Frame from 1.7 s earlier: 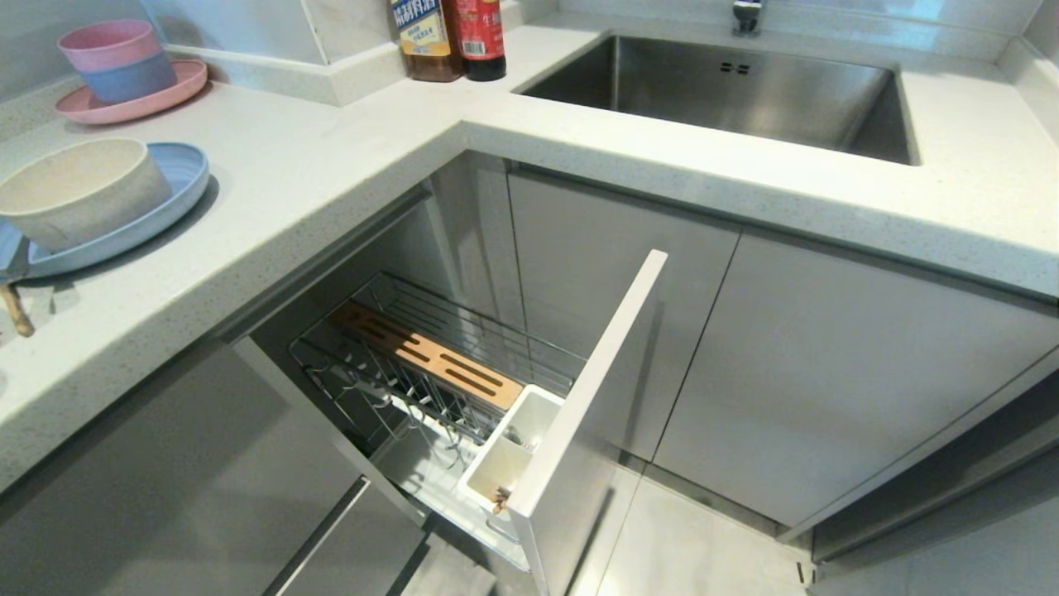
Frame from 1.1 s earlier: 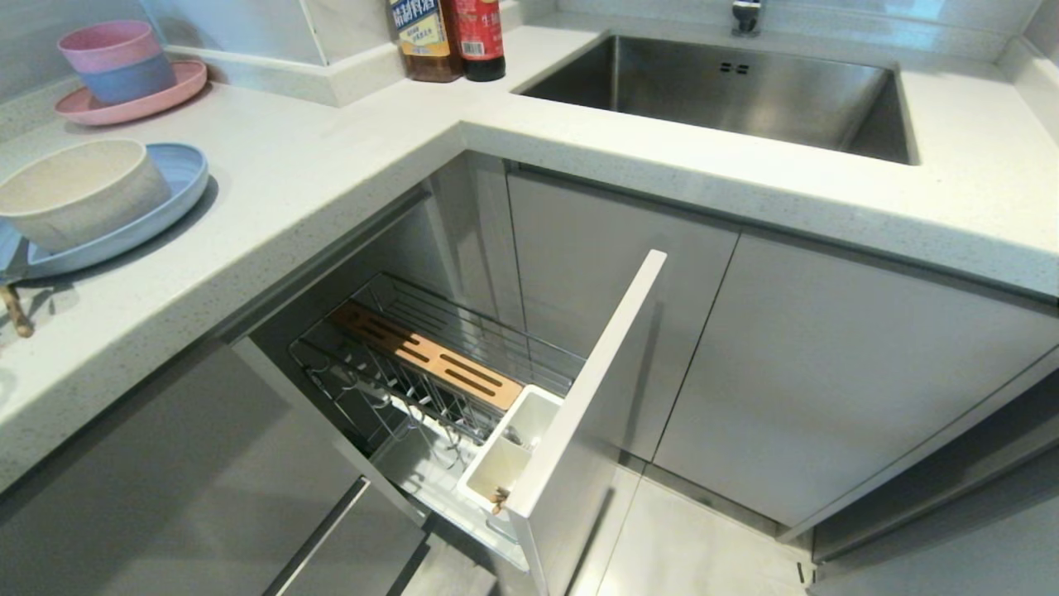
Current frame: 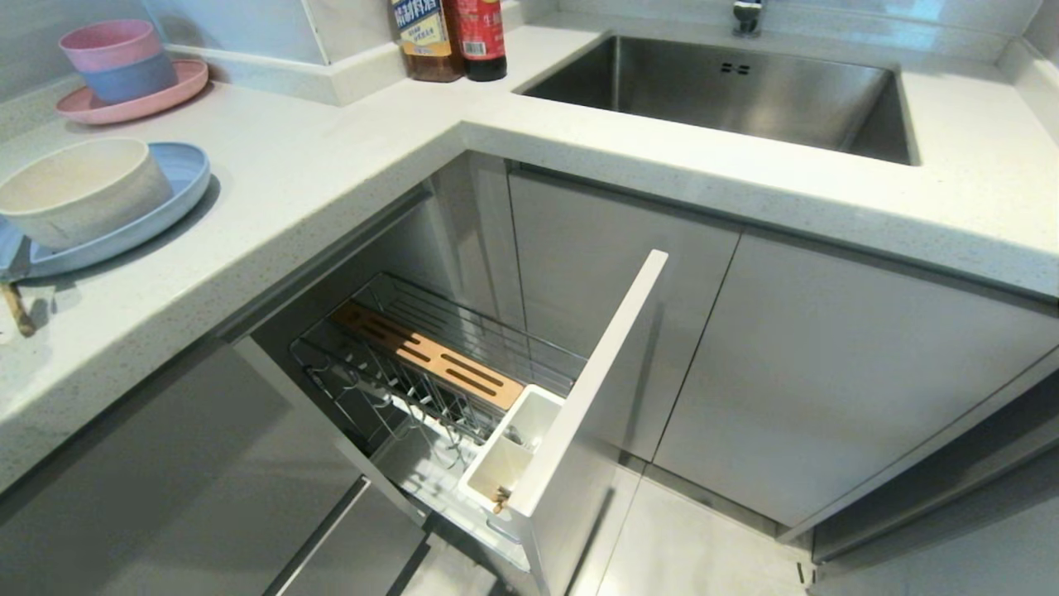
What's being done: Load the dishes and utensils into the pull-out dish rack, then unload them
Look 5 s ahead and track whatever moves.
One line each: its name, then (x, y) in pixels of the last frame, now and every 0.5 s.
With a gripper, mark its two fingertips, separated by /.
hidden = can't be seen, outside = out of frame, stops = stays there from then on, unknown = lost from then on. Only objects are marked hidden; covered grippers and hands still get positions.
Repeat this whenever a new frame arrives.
gray pull-out dish rack drawer: (500, 421) (500, 421) (500, 421) (500, 421) (500, 421) (500, 421) (500, 421) (500, 421) (488, 414) (459, 397) (432, 381)
robot's left gripper: outside outside outside outside (300, 117)/(299, 114) (539, 373)/(541, 373) (594, 442)/(596, 442) (587, 478)/(588, 478) (572, 454)/(573, 454) (526, 409)/(527, 409) (467, 368)/(469, 368)

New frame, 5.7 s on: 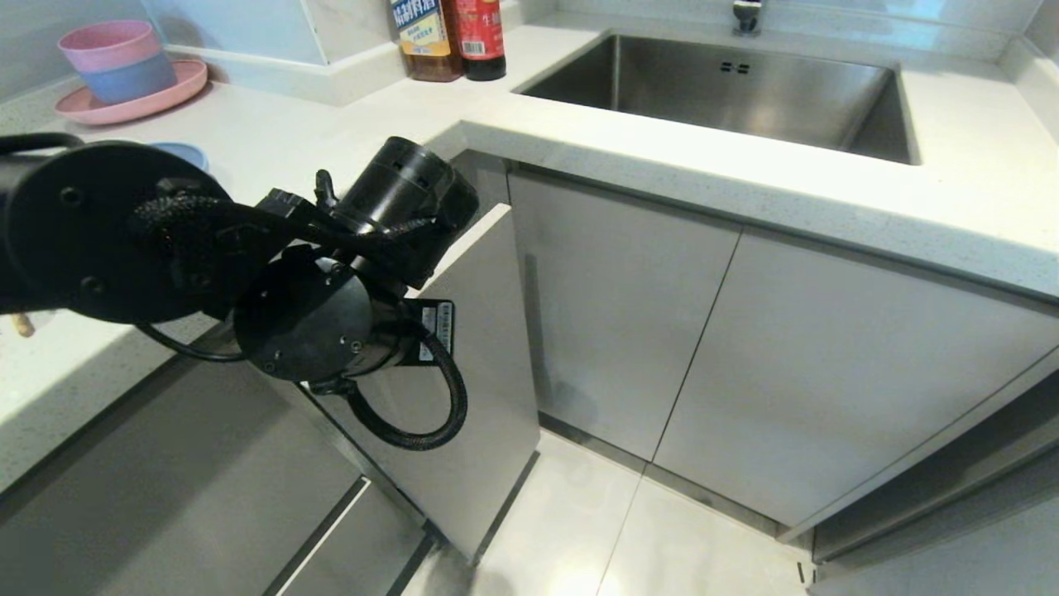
gray pull-out dish rack drawer: (404, 364) (385, 353) (379, 349) stops
robot's left gripper: (403, 339)/(405, 339) (356, 322)/(358, 323) (330, 319)/(332, 319) (348, 324)/(350, 325) (386, 326)/(388, 327) (361, 287)/(363, 287) (60, 210)/(62, 210) outside outside outside outside

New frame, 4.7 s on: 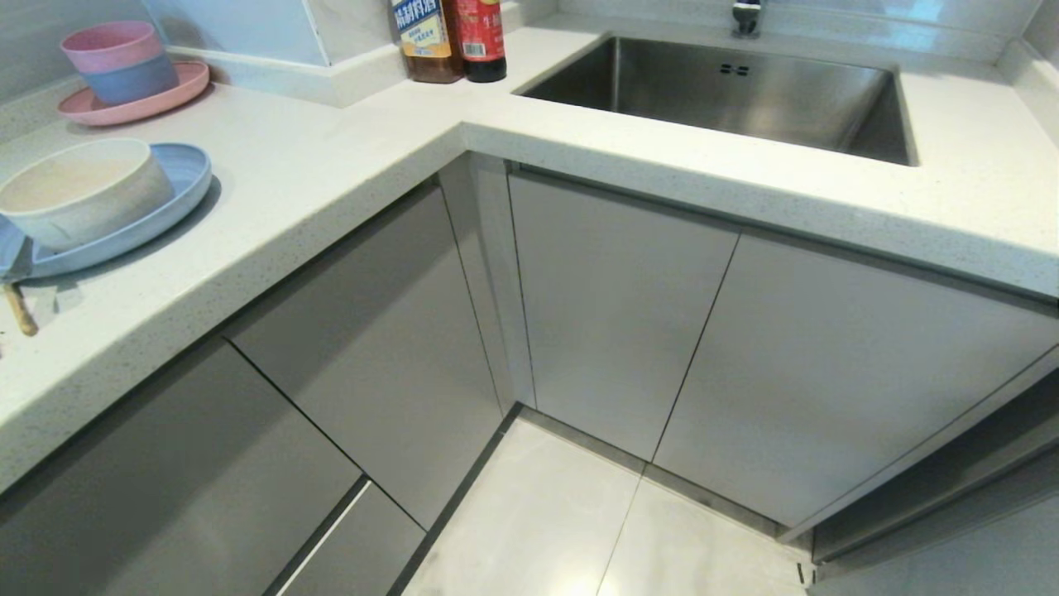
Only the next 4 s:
gray pull-out dish rack drawer: (372, 344) (372, 344) (380, 352) (393, 370) (410, 397) (423, 422) (432, 444) (437, 454) (437, 454)

